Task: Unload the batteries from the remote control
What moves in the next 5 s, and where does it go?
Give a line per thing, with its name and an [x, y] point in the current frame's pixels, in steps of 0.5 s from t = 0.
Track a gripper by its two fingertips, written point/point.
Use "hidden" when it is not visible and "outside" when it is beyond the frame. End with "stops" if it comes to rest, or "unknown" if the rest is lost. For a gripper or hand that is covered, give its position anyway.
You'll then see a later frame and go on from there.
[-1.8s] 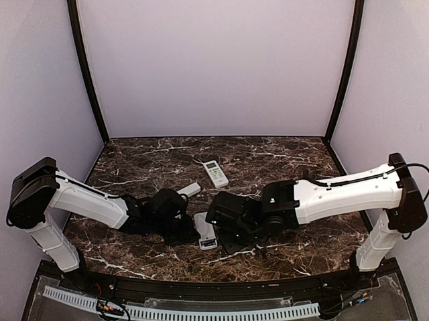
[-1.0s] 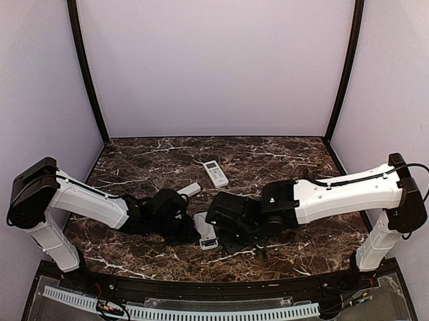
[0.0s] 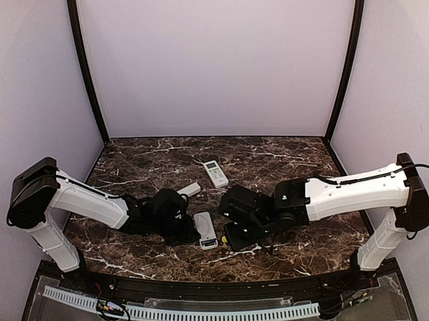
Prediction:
yellow and black screwdriver: [225, 239] [230, 239] [233, 228] [237, 218] [238, 221] [233, 231] [230, 236] [227, 238] hidden hidden hidden
robot's left gripper: [199, 238]/[200, 237] [199, 238]/[200, 237] [198, 238]/[200, 237] [196, 231]/[198, 230] [191, 227]/[200, 223] [194, 232]/[203, 229] [196, 236]/[202, 233] [196, 239]/[201, 237] stops
robot's right gripper: [229, 239]/[234, 238] [233, 238]/[237, 238] [236, 235]/[240, 236] [241, 217]/[245, 216] [242, 224]/[246, 224] [238, 235]/[242, 234] [233, 238]/[237, 237] [228, 239]/[233, 237] stops

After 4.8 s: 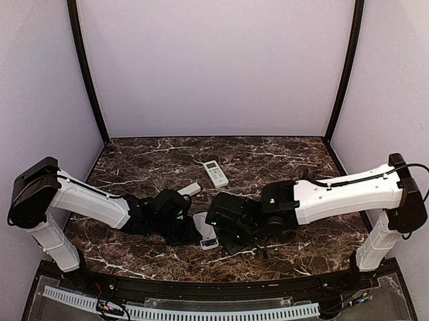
white remote with open battery compartment: [205, 231] [205, 231] [205, 231] [206, 231] [206, 231] [206, 231] [208, 230] [213, 229] stops
yellow and black screwdriver: hidden hidden hidden hidden hidden [231, 235] [234, 234] [238, 230] [242, 226] [235, 221] [227, 225]
robot's left gripper: [198, 239]/[201, 238] [199, 239]/[201, 238] [199, 239]/[201, 238] [199, 239]/[201, 239] [199, 240]/[201, 239] [199, 240]/[201, 239] [196, 237]/[204, 235] [202, 226]/[212, 224] [218, 220]/[228, 220] [210, 217]/[220, 217] [187, 235]/[195, 232]
robot's right gripper: [227, 240]/[231, 238] [227, 241]/[231, 238] [226, 242]/[230, 239] [226, 243]/[230, 240] [230, 240]/[235, 239] [232, 243]/[235, 243] [238, 232]/[242, 231] [242, 230]/[246, 229] [247, 225]/[251, 224] [244, 220]/[248, 219] [230, 233]/[234, 231]

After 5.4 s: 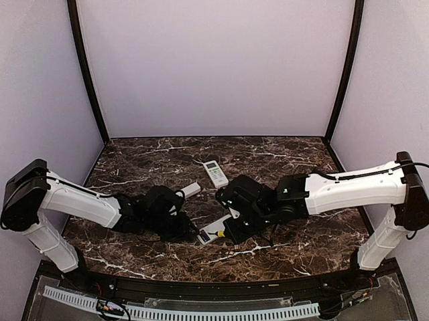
white remote with open battery compartment: [216, 229] [217, 229] [218, 230] [219, 231] [220, 231] [225, 232] [232, 232] [239, 232] [238, 237] [231, 244] [231, 244]
yellow and black screwdriver: [222, 234] [220, 235] hidden [221, 234] [226, 233] [235, 230] [247, 227] [259, 224] [265, 225] [264, 227] [261, 222]
robot's left gripper: [193, 235]/[199, 232] [194, 239]/[199, 237] [198, 238]/[202, 236] [200, 235]/[202, 235] [201, 235]/[202, 234] [199, 235]/[203, 233] [207, 230]/[214, 228] [223, 224]/[230, 223] [208, 222]/[219, 220] [212, 226]/[223, 223] [220, 229]/[231, 227]
robot's right gripper: [226, 234]/[230, 232] [223, 237]/[227, 234] [221, 237]/[225, 234] [225, 235]/[229, 234] [227, 236]/[230, 236] [243, 218]/[247, 218] [256, 212]/[260, 212] [267, 218]/[270, 217] [266, 229]/[269, 228] [267, 227]/[270, 227] [261, 222]/[265, 221]

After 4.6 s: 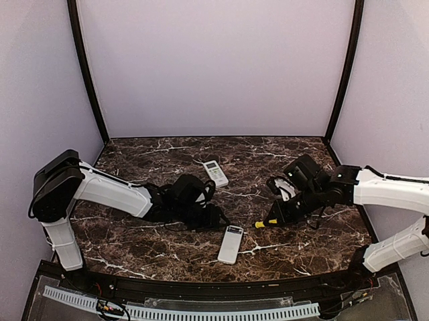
yellow and black screwdriver: [263, 223] [260, 221] [260, 217] [267, 212] [271, 217] [274, 232] [271, 239] [269, 240] [269, 239] [273, 235] [271, 235]
robot's left gripper: [218, 226]/[229, 224] [221, 231]/[234, 230] [221, 241]/[244, 245] [220, 244]/[239, 253] [223, 245]/[234, 256] [223, 241]/[228, 256] [223, 239]/[226, 255] stops
robot's right gripper: [266, 224]/[269, 223] [260, 221]/[264, 220] [263, 217]/[266, 216] [272, 210]/[275, 209] [274, 216]/[277, 215] [278, 233]/[281, 232] [275, 239]/[278, 237] [271, 238]/[275, 237] [273, 239]/[276, 238] [275, 233]/[278, 233] [280, 234]/[283, 234]

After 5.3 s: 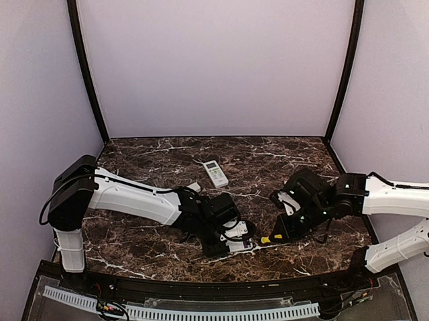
robot's right gripper: [271, 238]/[275, 238] [268, 236]/[272, 236] [266, 239]/[270, 238] [262, 240]/[266, 238] [268, 234]/[273, 233] [276, 235]/[280, 233] [269, 238]/[273, 236] [267, 238]/[271, 237] [273, 236]/[276, 236] stops

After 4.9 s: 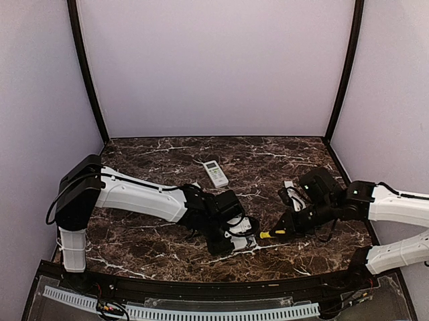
white remote with open battery compartment: [235, 243] [235, 239] [231, 234] [227, 232] [225, 241] [227, 247] stops
yellow and black screwdriver: [268, 234] [269, 237] [273, 231] [274, 227] [272, 231] [270, 237] [268, 241] stops
robot's left gripper: [223, 236]/[228, 251] [222, 234]/[227, 248] [219, 228]/[225, 242] [215, 227]/[220, 242] [215, 235]/[218, 250] [219, 243]/[220, 258] stops
robot's right gripper: [272, 233]/[275, 234] [272, 237]/[276, 237] [275, 236]/[278, 236] [278, 228]/[281, 228] [275, 230]/[278, 230] [272, 236]/[275, 236] [271, 240]/[274, 240] stops

